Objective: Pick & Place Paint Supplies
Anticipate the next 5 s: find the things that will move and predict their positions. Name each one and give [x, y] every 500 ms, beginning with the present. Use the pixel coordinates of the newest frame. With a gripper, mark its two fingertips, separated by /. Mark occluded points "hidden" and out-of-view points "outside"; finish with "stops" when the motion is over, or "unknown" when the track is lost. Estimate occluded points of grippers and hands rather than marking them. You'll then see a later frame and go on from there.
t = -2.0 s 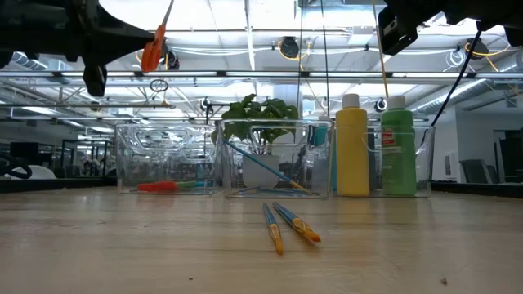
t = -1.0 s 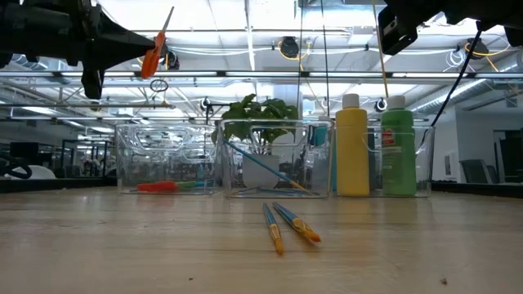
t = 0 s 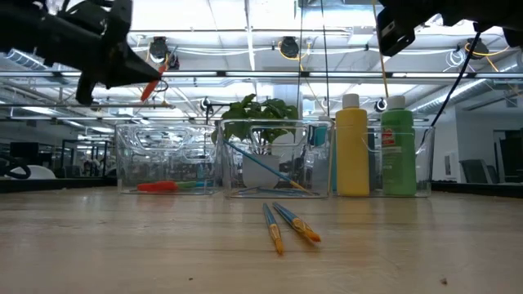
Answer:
orange-handled scissors: [154, 79] [172, 114] [182, 165] [186, 186] stops
blue paintbrush: [297, 223] [297, 223] [297, 223] [297, 223] [297, 223] [294, 222] [278, 217] [285, 212] [299, 210] [299, 210] [291, 208]
blue paintbrush: [273, 228] [273, 228] [273, 228] [273, 228] [273, 228] [270, 228] [255, 227] [238, 229] [235, 227] stops
robot's left gripper: [161, 76]/[161, 76] [177, 111]/[178, 111] [177, 140]/[181, 138] [184, 131]/[197, 120] [190, 81]/[198, 58] [189, 83]/[198, 62] stops
robot's right gripper: outside/[356, 4] outside/[355, 6] outside/[355, 6] outside/[355, 6] outside/[354, 14] [375, 201]/[318, 192] [307, 276]/[276, 256] [368, 279]/[334, 263] [350, 199]/[334, 192] [366, 247]/[353, 239] [374, 261]/[372, 259]

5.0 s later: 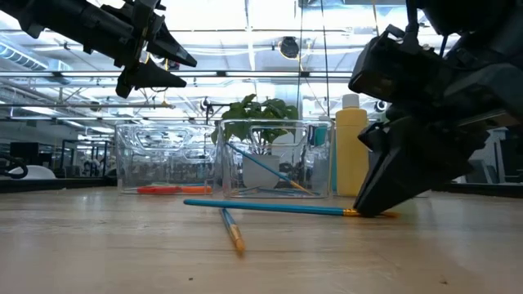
blue paintbrush: [291, 208] [296, 204] [301, 207] [302, 208] [302, 208] [315, 208] [335, 143] [357, 37] [364, 24] stops
thin blue paintbrush: [269, 168] [269, 168] [277, 182] [282, 189] stops
robot's left gripper: [188, 84]/[198, 64] [188, 84]/[198, 64] [188, 84]/[198, 64] [188, 83]/[198, 63] [187, 84]/[197, 64] [187, 84]/[197, 65] [188, 83]/[198, 63] [232, 19]/outside outside outside outside
robot's right gripper: [374, 261]/[372, 259] [363, 249]/[363, 249] [354, 140]/[354, 140] [373, 165]/[367, 166] [338, 263]/[331, 251] [356, 285]/[356, 284] [332, 140]/[332, 140] [339, 28]/[339, 28] [352, 36]/[352, 36] [350, 42]/[350, 42] [351, 42]/[351, 42]

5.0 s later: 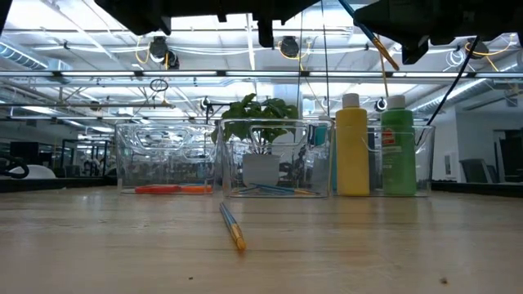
blue paintbrush: [363, 26] [320, 12] [295, 82] [275, 139] [270, 147] [267, 160] [270, 188] stops
blue paintbrush: [234, 227] [234, 227] [234, 227] [234, 227] [234, 227] [234, 227] [234, 227] [234, 227] [234, 227] [258, 222] [277, 217]
robot's left gripper: outside outside [277, 55]/[278, 54] [278, 117]/[279, 116] [273, 125]/[274, 123] [267, 127]/[276, 120] [265, 128]/[280, 117] [304, 38]/outside [270, 61]/[230, 37] [258, 212]/[228, 229] [255, 225]/[250, 228]
robot's right gripper: [351, 42]/[351, 42] [354, 20]/[352, 37] outside/[375, 15] outside/[375, 23] [384, 2]/[375, 26] [384, 3]/[375, 27] [384, 7]/[375, 29] stops

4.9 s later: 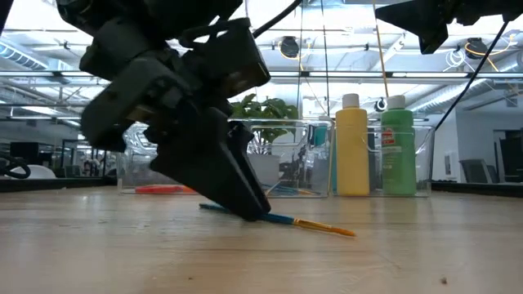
blue paintbrush: [278, 219] [271, 210] [264, 165] [269, 120] [271, 93] [270, 94] [270, 96] stops
robot's left gripper: [255, 224]/[246, 230] [260, 222]/[260, 222] [274, 159]/[274, 159] [280, 92]/[280, 92] [279, 87]/[279, 87] [278, 88]/[278, 88] [277, 89]/[277, 89] [277, 89]/[277, 89] [277, 89]/[277, 89] [277, 89]/[277, 89] [256, 26]/[260, 14]
robot's right gripper: [382, 10]/[374, 32] [382, 10]/[374, 33] [382, 14]/[374, 36] [364, 91]/[356, 100] [341, 104]/[333, 114] [335, 101]/[328, 111] [334, 103]/[330, 109] [332, 97]/[329, 102] [332, 99]/[329, 103] stops

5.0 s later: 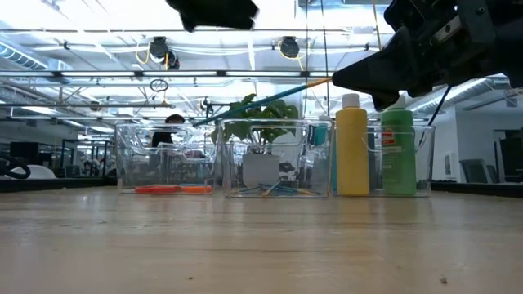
blue paintbrush: [272, 99] [266, 44] [276, 73] [281, 92] [285, 102] [292, 106] [296, 102] [288, 124] [270, 158] [270, 189] [270, 189]
robot's left gripper: [256, 26]/[260, 14] [221, 10]/outside [195, 21]/[192, 4] [164, 40]/[160, 24] [153, 78]/[156, 66] [148, 70]/[148, 57] [134, 92]/[130, 78] [134, 89]/[130, 74] [133, 96]/[129, 82] stops
robot's right gripper: [330, 101]/[330, 101] [320, 51]/[320, 51] [303, 51]/[303, 51] [308, 70]/[308, 70] [313, 87]/[313, 87] [319, 91]/[319, 91] [324, 82]/[324, 82] [322, 102]/[322, 102] [292, 128]/[294, 128] [350, 29]/[342, 53] [417, 51]/[400, 73]

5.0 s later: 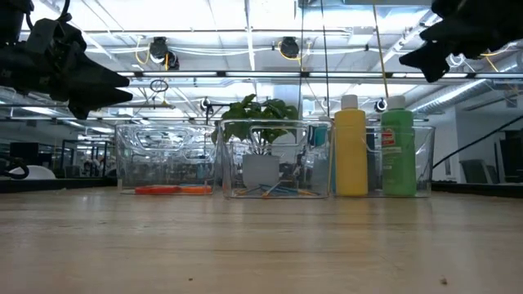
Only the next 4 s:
robot's right gripper: [417, 51]/[400, 73] [412, 91]/[402, 103] [413, 90]/[399, 101] [415, 102]/[398, 112] [415, 109]/[399, 118] stops

